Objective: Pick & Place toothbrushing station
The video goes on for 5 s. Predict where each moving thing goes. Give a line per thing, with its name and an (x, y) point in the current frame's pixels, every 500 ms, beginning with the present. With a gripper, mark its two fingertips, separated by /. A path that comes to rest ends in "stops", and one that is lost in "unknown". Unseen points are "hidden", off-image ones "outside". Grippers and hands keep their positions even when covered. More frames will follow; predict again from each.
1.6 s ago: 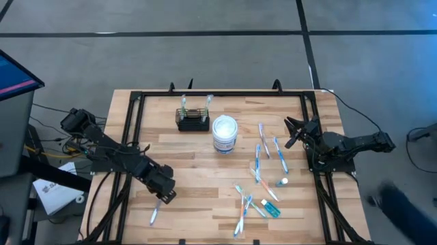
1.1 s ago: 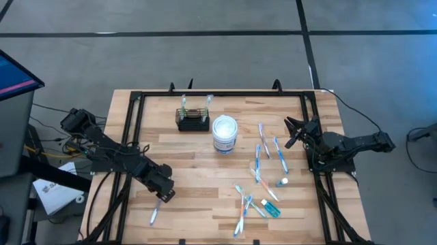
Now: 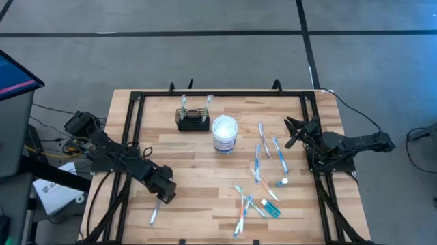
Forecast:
lavender toothbrush: (158, 207) (158, 207) (158, 206) (159, 199) (167, 191) (171, 172) (175, 153) (177, 138) (175, 123) (176, 112) (180, 103)
robot's left gripper: (157, 191)/(162, 195) (160, 190)/(164, 194) (160, 191)/(162, 193) (164, 192)/(164, 192) (173, 180)/(173, 180) (180, 160)/(180, 160) (179, 142)/(179, 142) (177, 130)/(177, 131) (176, 116)/(176, 116) (176, 104)/(176, 104) (180, 98)/(180, 98)

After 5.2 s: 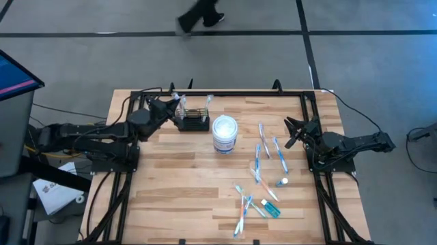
lavender toothbrush: (180, 103) (177, 102) (175, 104) (176, 105) (180, 109) (181, 109) (180, 108) (179, 109) (180, 108) (182, 111) (184, 112)
robot's left gripper: (179, 98)/(179, 98) (177, 96)/(177, 96) (174, 99)/(174, 99) (175, 100)/(175, 100) (179, 102)/(180, 103) (179, 103)/(180, 103) (177, 101)/(180, 103) (175, 99)/(180, 101) (173, 97)/(178, 100) (179, 104)/(183, 108) (185, 114)/(188, 118)
robot's right gripper: (285, 119)/(287, 117) (285, 119)/(287, 117) (285, 119)/(287, 117) (285, 119)/(287, 117) (285, 119)/(287, 117) (285, 119)/(287, 117) (285, 119)/(287, 117) (285, 119)/(287, 117) (285, 119)/(287, 117) (283, 121)/(285, 119) (278, 132)/(280, 130)

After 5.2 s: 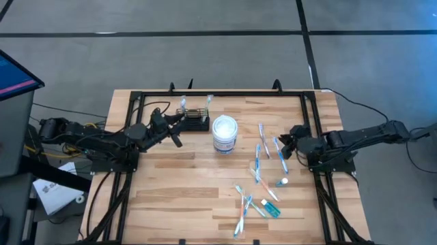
blue toothbrush: (281, 155) (281, 155) (281, 155) (281, 155) (279, 153) (275, 149) (271, 144) (262, 139) (253, 136) (245, 139) (239, 140)
robot's left gripper: (185, 114)/(188, 118) (185, 114)/(188, 118) (185, 114)/(188, 118) (185, 114)/(188, 118) (185, 114)/(188, 118) (185, 114)/(188, 118) (185, 114)/(188, 118) (186, 115)/(189, 119) (187, 117)/(190, 121) (192, 123)/(193, 128) (210, 130)/(210, 135)
robot's right gripper: (279, 138)/(280, 136) (278, 143)/(280, 141) (276, 145)/(280, 141) (274, 147)/(278, 143) (275, 146)/(275, 146) (270, 143)/(270, 143) (263, 134)/(263, 134) (256, 131)/(256, 131) (249, 131)/(249, 131) (242, 133)/(242, 133) (235, 134)/(235, 134)

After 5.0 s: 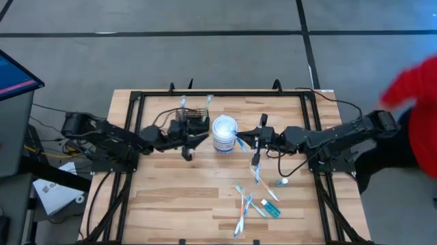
blue toothbrush: (239, 140) (238, 140) (239, 140) (240, 140) (240, 140) (234, 139) (220, 135) (202, 130) (196, 123) (193, 120) (185, 116)
robot's left gripper: (210, 130)/(210, 135) (226, 133)/(227, 138) (232, 133)/(232, 138) (238, 132)/(238, 137) (238, 137)/(238, 137) (236, 137)/(236, 138) (220, 134)/(220, 135) (202, 128)/(202, 128) (195, 120)/(195, 121) (190, 114)/(191, 114) (179, 112)/(179, 112)

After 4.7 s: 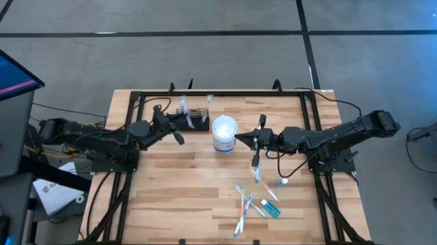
blue toothbrush: (188, 118) (182, 115) (177, 113) stops
robot's left gripper: (186, 113)/(187, 113) (177, 110)/(177, 111) (175, 109)/(175, 109) (173, 109)/(173, 109) (172, 111)/(172, 111) (174, 113)/(174, 113) (177, 114)/(178, 115) (176, 114)/(177, 114) (174, 113)/(177, 114) (173, 110)/(175, 112) (171, 110)/(174, 112)

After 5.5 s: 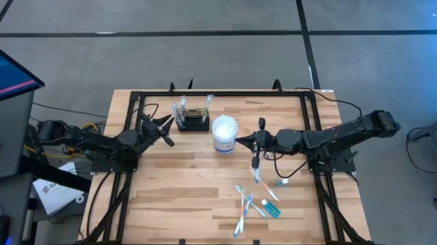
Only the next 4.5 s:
robot's left gripper: (172, 115)/(174, 117) (175, 119)/(177, 122) (183, 126)/(184, 129) (191, 128)/(193, 131) stops
robot's right gripper: (236, 140)/(236, 140) (242, 144)/(242, 144) (254, 140)/(254, 140) (260, 137)/(263, 133) (262, 136)/(267, 132) (262, 140)/(268, 134) (262, 141)/(268, 136) (263, 142)/(266, 139) (262, 143)/(265, 140) (260, 144)/(261, 143)

